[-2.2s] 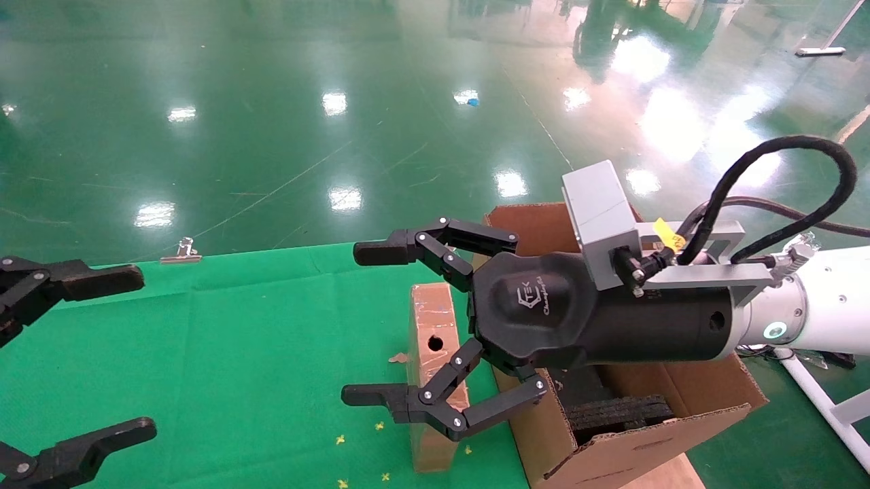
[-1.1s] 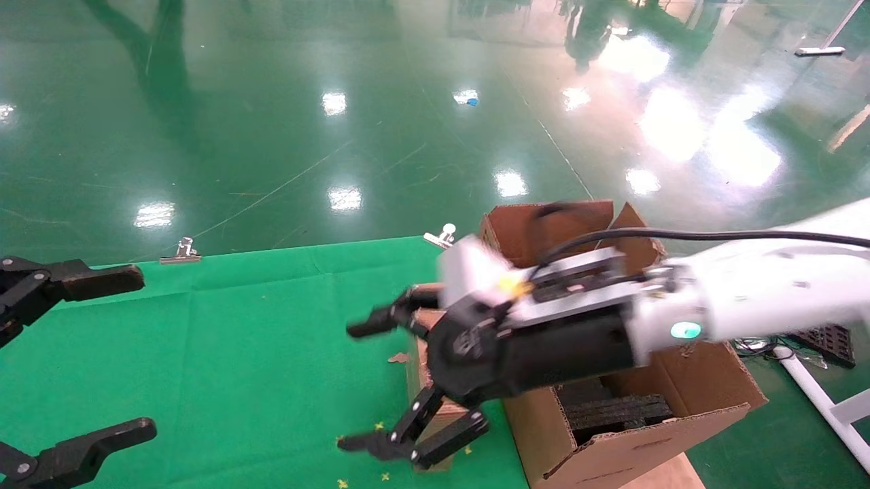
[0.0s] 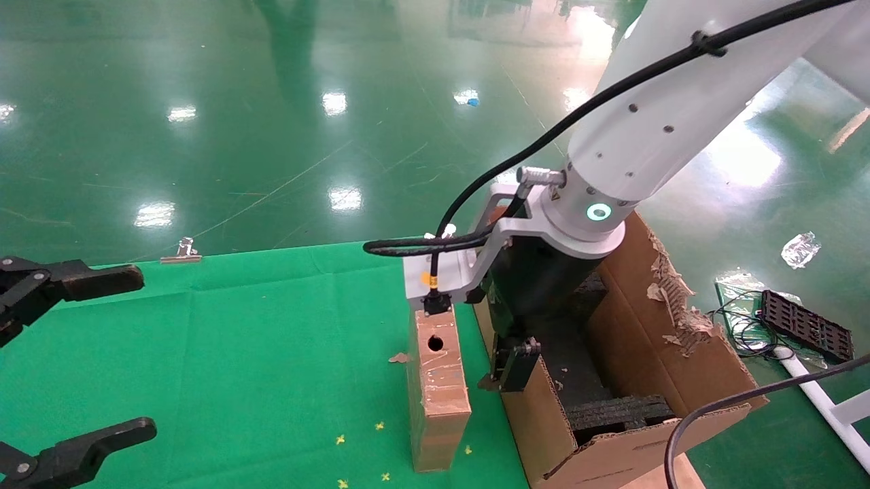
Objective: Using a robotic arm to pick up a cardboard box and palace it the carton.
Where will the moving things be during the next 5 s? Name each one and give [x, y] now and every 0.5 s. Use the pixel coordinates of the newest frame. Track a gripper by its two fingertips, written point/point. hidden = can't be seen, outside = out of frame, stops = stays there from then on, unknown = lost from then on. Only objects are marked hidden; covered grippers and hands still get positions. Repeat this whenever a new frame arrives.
small brown cardboard box: [436, 376] [436, 376] [436, 376] [438, 376] [444, 375] [451, 366] [491, 121] [568, 202] [645, 284] [655, 320] [641, 336]
left gripper: [140, 277]/[152, 428] [140, 277]/[152, 428] [140, 277]/[152, 428] [141, 278]/[154, 426] [148, 281]/[160, 416] [166, 299]/[176, 382] [174, 325]/[178, 350] [173, 318]/[178, 358] [172, 311]/[178, 365] [159, 290]/[169, 398] [146, 281]/[158, 418]
right gripper: [498, 352]/[507, 388] [482, 349]/[472, 383] [467, 346]/[436, 378] [456, 346]/[410, 375] [459, 356]/[423, 382] [472, 333]/[440, 353] [540, 102]/[515, 122] [608, 174]/[584, 193] [677, 246]/[652, 263] [675, 290]/[650, 306] [659, 318]/[631, 333]

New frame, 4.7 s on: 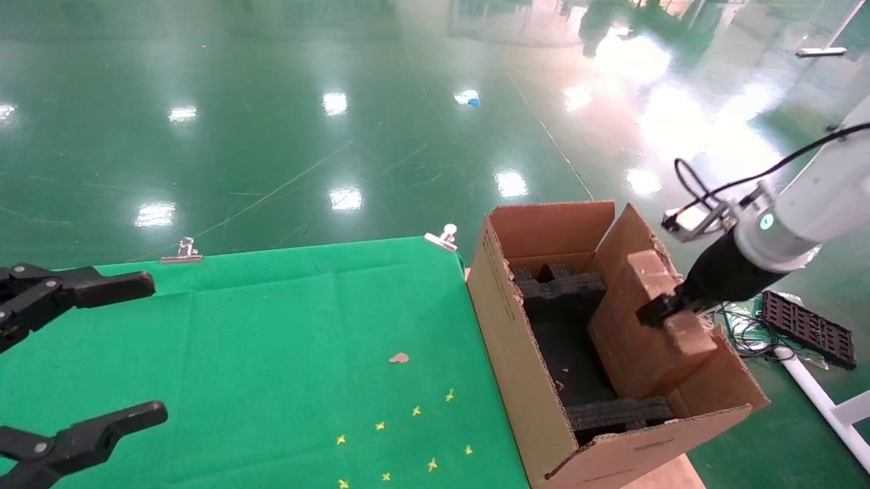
small brown cardboard box: [648, 329] [637, 340] [632, 345] [632, 346] [612, 351] [605, 353] stops
left gripper: [151, 284]/[163, 410] [143, 279]/[155, 423] stops
right gripper: [666, 304]/[640, 319] [653, 327]/[625, 342] [653, 336]/[621, 354] [661, 338]/[625, 357] [672, 335]/[623, 357] [646, 241]/[609, 261] [617, 150]/[595, 162] [543, 159]/[520, 186] [457, 191]/[430, 239] [392, 223]/[367, 308] [359, 256]/[347, 399]

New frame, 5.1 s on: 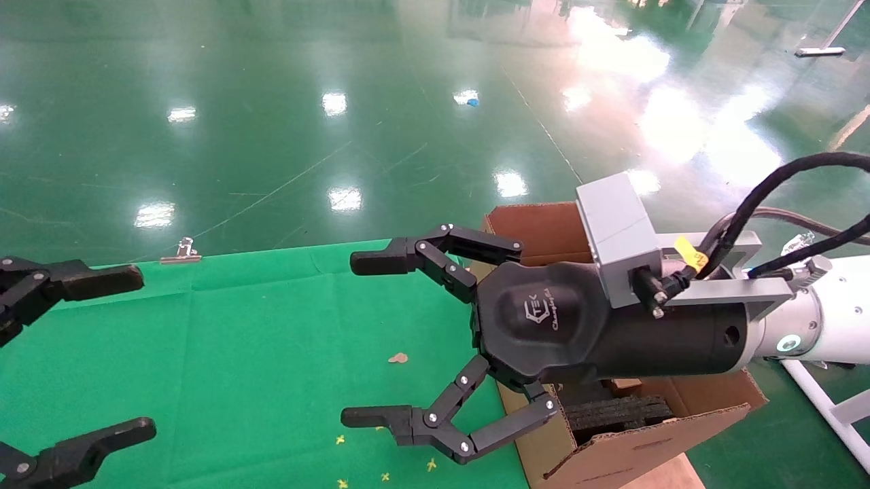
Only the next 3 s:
right gripper: [352, 262]/[343, 417] [355, 255]/[343, 399] stops

